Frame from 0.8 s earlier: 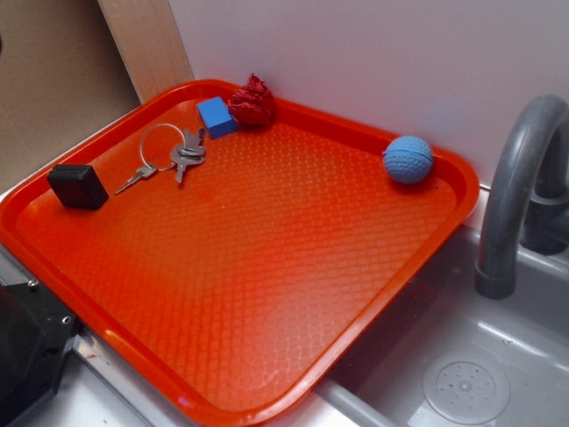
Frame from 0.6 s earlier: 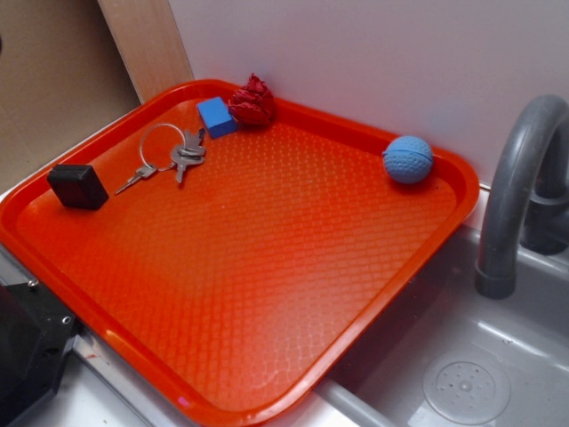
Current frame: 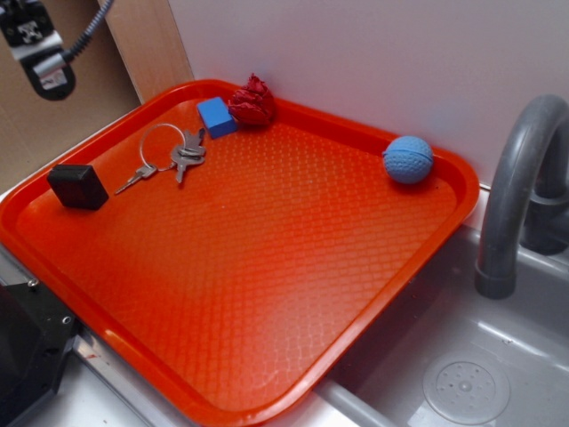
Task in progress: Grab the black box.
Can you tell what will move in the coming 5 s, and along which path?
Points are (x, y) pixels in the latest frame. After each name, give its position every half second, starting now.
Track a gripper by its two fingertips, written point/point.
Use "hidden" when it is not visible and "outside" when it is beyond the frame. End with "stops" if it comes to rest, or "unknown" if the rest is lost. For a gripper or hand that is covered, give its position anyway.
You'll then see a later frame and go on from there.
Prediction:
black box: (77, 187) (77, 187) (77, 187) (77, 187) (77, 187) (77, 187) (77, 187) (78, 186) (79, 178) (88, 147) (102, 108)
robot's right gripper: (36, 45)/(58, 77) (48, 96)/(46, 137) (47, 98)/(45, 139) (46, 106)/(31, 156) (112, 149)/(90, 193) (106, 136)/(77, 170) (83, 144)/(50, 180) (93, 168)/(63, 208) (103, 167)/(84, 194) (80, 152)/(63, 177) (85, 72)/(93, 87)

